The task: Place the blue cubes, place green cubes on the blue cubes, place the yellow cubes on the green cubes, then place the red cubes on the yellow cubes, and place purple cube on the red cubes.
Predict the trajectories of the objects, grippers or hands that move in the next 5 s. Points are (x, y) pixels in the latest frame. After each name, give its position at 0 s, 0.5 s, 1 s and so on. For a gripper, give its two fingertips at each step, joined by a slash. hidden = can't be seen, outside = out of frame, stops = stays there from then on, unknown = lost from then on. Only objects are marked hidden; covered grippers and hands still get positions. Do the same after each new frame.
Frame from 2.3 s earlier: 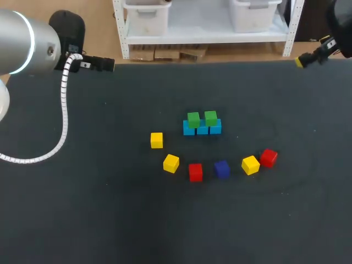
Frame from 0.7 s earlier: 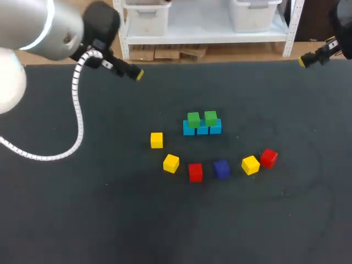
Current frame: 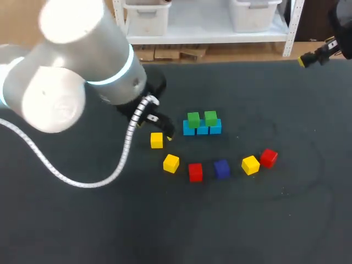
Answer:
yellow cube: (171, 163) (171, 163) (171, 163) (171, 163) (168, 162) (172, 164) (172, 164) (172, 162) (174, 145) (177, 114) (190, 114)
robot's left gripper: (142, 123)/(169, 135) (151, 143)/(180, 151) (155, 152)/(183, 162) (156, 155)/(181, 163) (165, 155)/(174, 159) (165, 154)/(179, 163) (163, 153)/(180, 165) (165, 157)/(177, 165) (170, 138)/(176, 145) (180, 109)/(181, 117) (199, 110)/(199, 119)

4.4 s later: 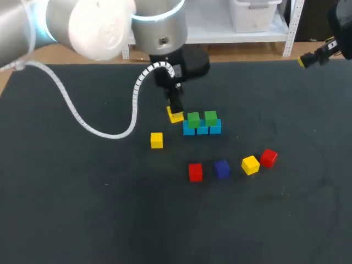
yellow cube: (175, 114) (187, 114) (199, 113) (203, 111) stops
robot's left gripper: (175, 106)/(177, 115) (196, 112)/(196, 120) (204, 108)/(203, 116) (206, 103)/(206, 111) (205, 102)/(205, 110) (203, 102)/(204, 109) (203, 103)/(203, 110) (203, 101)/(204, 113) (197, 85)/(202, 107) (169, 91)/(176, 113) (157, 118)/(157, 143)

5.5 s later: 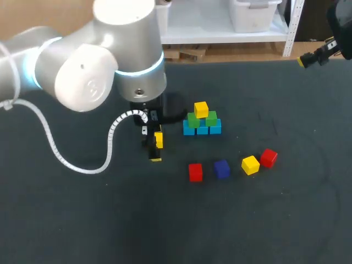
robot's left gripper: (158, 131)/(157, 158) (158, 135)/(156, 160) (159, 133)/(158, 156) (157, 132)/(158, 155) (158, 131)/(158, 154) (160, 125)/(161, 149) (157, 129)/(158, 152) (158, 131)/(159, 151) (156, 134)/(156, 137) (155, 129)/(156, 140) (155, 130)/(155, 152)

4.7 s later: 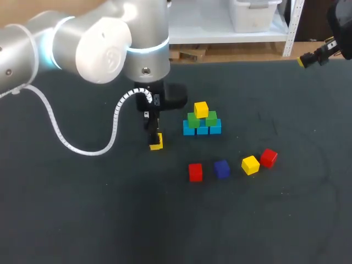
yellow cube: (156, 141) (156, 141) (157, 141) (157, 141) (157, 141) (157, 141) (157, 141) (157, 140) (162, 123) (172, 111) (182, 106)
robot's left gripper: (155, 129)/(156, 147) (155, 132)/(156, 153) (157, 131)/(158, 140) (160, 123)/(160, 124) (161, 124)/(164, 141) (155, 127)/(157, 151) (154, 130)/(157, 153) (155, 136)/(157, 144) (159, 120)/(160, 128) (173, 104)/(173, 111) (182, 101)/(183, 109)

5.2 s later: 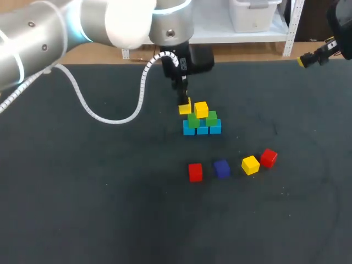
robot's left gripper: (184, 101)/(185, 108) (187, 104)/(187, 111) (189, 105)/(189, 113) (189, 106)/(190, 114) (189, 107)/(190, 114) (189, 102)/(190, 118) (173, 82)/(179, 104) (148, 60)/(164, 82) (122, 42)/(146, 62) (93, 36)/(122, 50) (85, 35)/(116, 48)

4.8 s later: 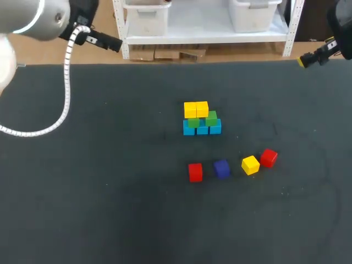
yellow cube: (251, 165) (251, 165) (251, 165) (251, 165) (251, 165) (251, 165) (251, 165) (251, 160) (251, 153) (255, 128) (245, 106)
robot's right gripper: (302, 62)/(328, 45) (302, 62)/(328, 45) (302, 62)/(328, 46) (282, 92)/(300, 65) (268, 144)/(268, 110) (269, 170)/(252, 140) (262, 176)/(242, 149) (258, 169)/(250, 157) (255, 162)/(251, 152) (263, 131)/(262, 122) (251, 111)/(251, 103)

